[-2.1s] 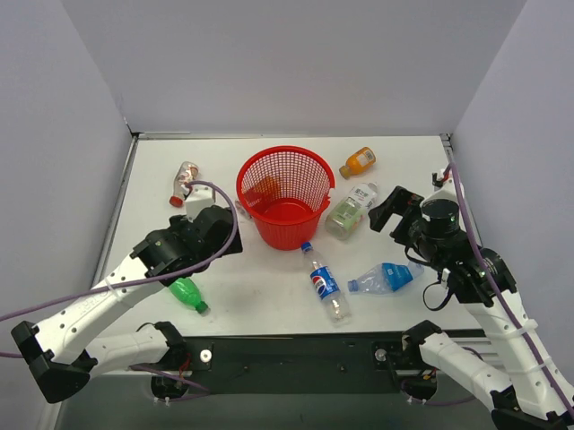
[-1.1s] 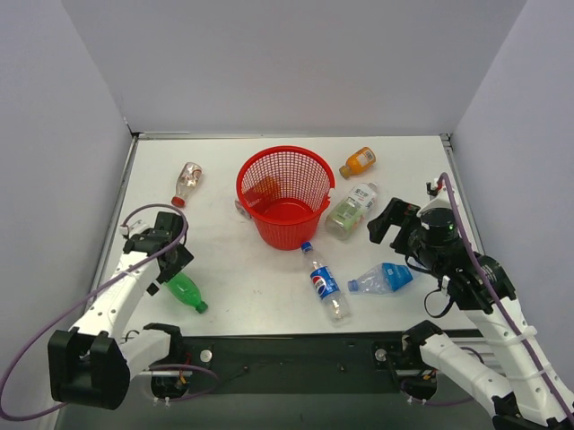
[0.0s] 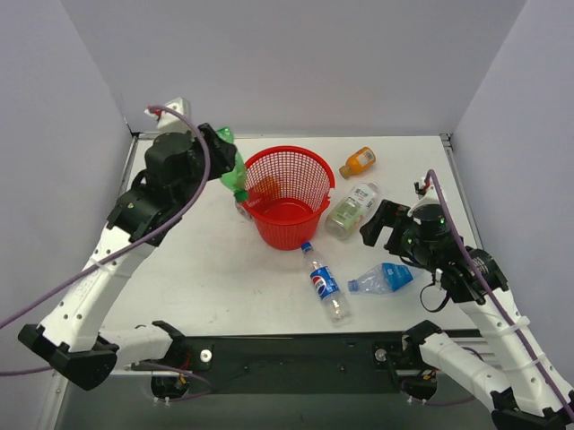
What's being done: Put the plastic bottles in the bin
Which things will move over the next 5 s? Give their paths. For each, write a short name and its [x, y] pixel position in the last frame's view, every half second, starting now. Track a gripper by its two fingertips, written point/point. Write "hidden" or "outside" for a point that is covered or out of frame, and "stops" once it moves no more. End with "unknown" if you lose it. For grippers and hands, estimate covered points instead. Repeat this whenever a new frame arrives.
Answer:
red mesh basket: [285, 197] [285, 197] [285, 197] [283, 195] [276, 190] stops
bright green bottle: [231, 164] [277, 191] [285, 212] [279, 208] [273, 201] stops
Pepsi bottle: [326, 283] [326, 283] [326, 283] [326, 283] [327, 275] [335, 244] [332, 193] [298, 154] [276, 186] [265, 200] [265, 196]
amber bottle with red label: [261, 193] [261, 193] [261, 193] [259, 192] [253, 187] stops
robot's left gripper: [219, 152]/[235, 147] [272, 154]/[297, 157] [259, 139]/[290, 142] [209, 170]/[241, 171] [194, 221]/[225, 221] [194, 225]/[224, 225] [198, 225]/[228, 224] [201, 222]/[231, 219] [180, 206]/[212, 196] [164, 174]/[188, 162] [170, 169]/[194, 165]
robot's right gripper: [362, 229]/[396, 237] [371, 238]/[404, 246] [360, 246]/[393, 252] [320, 265]/[352, 262] [306, 276]/[333, 270] [324, 278]/[330, 277] [327, 184]/[339, 182] [275, 138]/[286, 137] [260, 135]/[291, 134] [310, 172]/[341, 172] [331, 210]/[362, 207]

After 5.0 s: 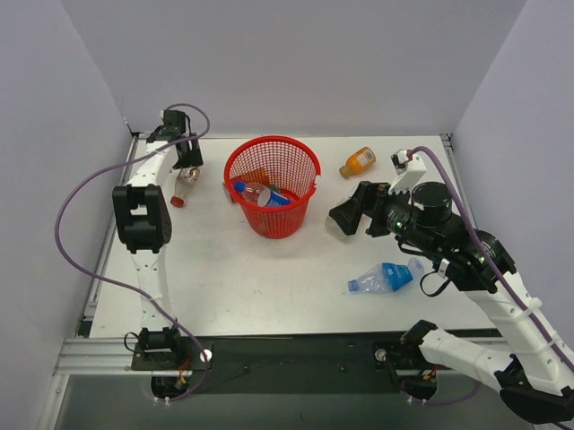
small clear bottle with red cap: [186, 185] [186, 188] [203, 144] [255, 157] [268, 184] [264, 196] [264, 196] [264, 196] [264, 196] [264, 196] hidden
crumpled water bottle with blue label: [386, 278] [386, 278] [386, 278] [386, 278] [386, 278] [386, 278] [388, 256] [392, 221] [344, 159] [297, 159] [291, 176]
robot's left gripper: [171, 171]/[194, 167] [181, 186]/[191, 184] [192, 127]/[209, 124] [261, 135]/[279, 136] [263, 144]/[290, 148] [241, 136]/[271, 140] [231, 157]/[261, 162] [228, 165]/[257, 169] [220, 175]/[250, 177] [204, 189]/[236, 190] [191, 193]/[223, 190]
robot's right gripper: [331, 211]/[362, 207] [327, 214]/[358, 210] [328, 214]/[359, 214] [349, 219]/[382, 228] [374, 234]/[405, 256] [392, 250]/[413, 279] [395, 260]/[403, 273] [412, 212]/[417, 217] [348, 118]/[356, 121] [276, 130]/[308, 126] [342, 119]/[375, 131]

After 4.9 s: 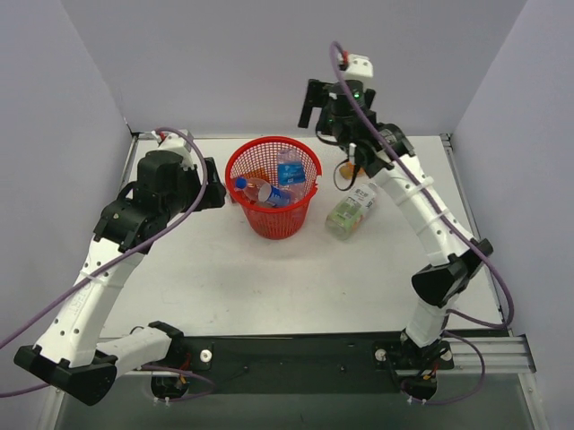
small orange bottle: [358, 162] [358, 162] [358, 162] [358, 164] [344, 146] [325, 122] [300, 159] [281, 192] [276, 199] stops
robot's left gripper: [192, 192]/[224, 190] [196, 199]/[226, 196] [196, 198]/[226, 194] [201, 188]/[230, 184] [201, 186]/[230, 183] [192, 206]/[222, 203] [187, 210]/[217, 206] [189, 207]/[218, 202] [188, 199]/[216, 193] stops
robot's right gripper: [307, 111]/[343, 116] [372, 159]/[397, 176] [363, 144]/[384, 160] [356, 154]/[375, 170] [361, 154]/[371, 162] [356, 84]/[372, 90] [288, 144]/[311, 142] [291, 134]/[324, 134] [365, 169]/[391, 184] [353, 187]/[375, 203] [358, 194]/[370, 202]

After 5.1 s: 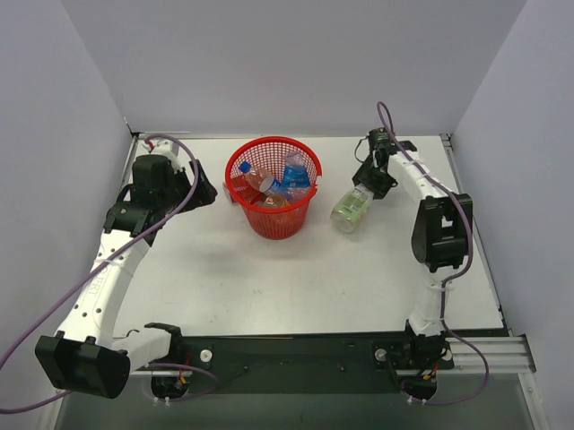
red mesh basket: [273, 187] [273, 187] [273, 187] [273, 187] [273, 187] [274, 188] [281, 190] [287, 192] stops
crumpled water bottle with blue label: [295, 178] [295, 178] [295, 178] [296, 178] [297, 178] [298, 179] [305, 180] [310, 182] stops
large bottle with pale green label: [355, 203] [339, 116] [285, 163] [282, 172] [275, 170] [277, 171] [284, 173] [291, 175] stops
amber bottle with red label: [250, 184] [250, 184] [250, 184] [250, 184] [250, 184] [250, 184] [249, 184] [244, 186] [230, 181] [216, 161] [242, 151]
robot's left gripper: [188, 198]/[215, 191] [188, 199]/[215, 192] [186, 198]/[213, 191] [189, 193]/[214, 183] [198, 176]/[221, 168] [215, 173]/[236, 170] [232, 177]/[252, 179] [235, 184]/[255, 188] [228, 191]/[241, 193] [200, 154]/[217, 153] [244, 168]/[261, 166]
robot's right gripper: [360, 188]/[372, 197] [333, 97]/[354, 103] [269, 143]/[287, 136] [261, 160]/[287, 142] [278, 138]/[312, 127] [339, 135]/[375, 137] [338, 143]/[372, 145] [337, 147]/[371, 148] [337, 148]/[371, 150] [336, 148]/[370, 151] [332, 150]/[365, 153]

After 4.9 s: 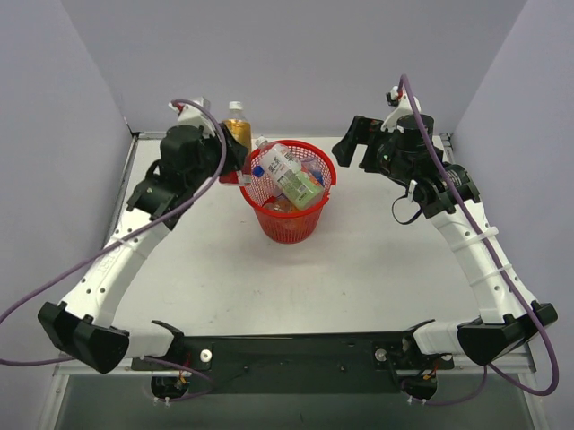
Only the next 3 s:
amber bottle with red label: [236, 146] [264, 167] [267, 172] [269, 177] [266, 180] [263, 182] [261, 184]
robot's left gripper: [227, 152]/[245, 149] [256, 171]/[272, 167] [253, 168]/[277, 163] [248, 165]/[274, 163] [237, 171]/[262, 169] [215, 176]/[249, 176] [196, 199]/[231, 200]
robot's right gripper: [334, 149]/[367, 153] [329, 158]/[362, 160] [329, 160]/[362, 163] [326, 162]/[359, 164] [323, 164]/[356, 165] [325, 168]/[358, 171] [343, 181]/[376, 186]

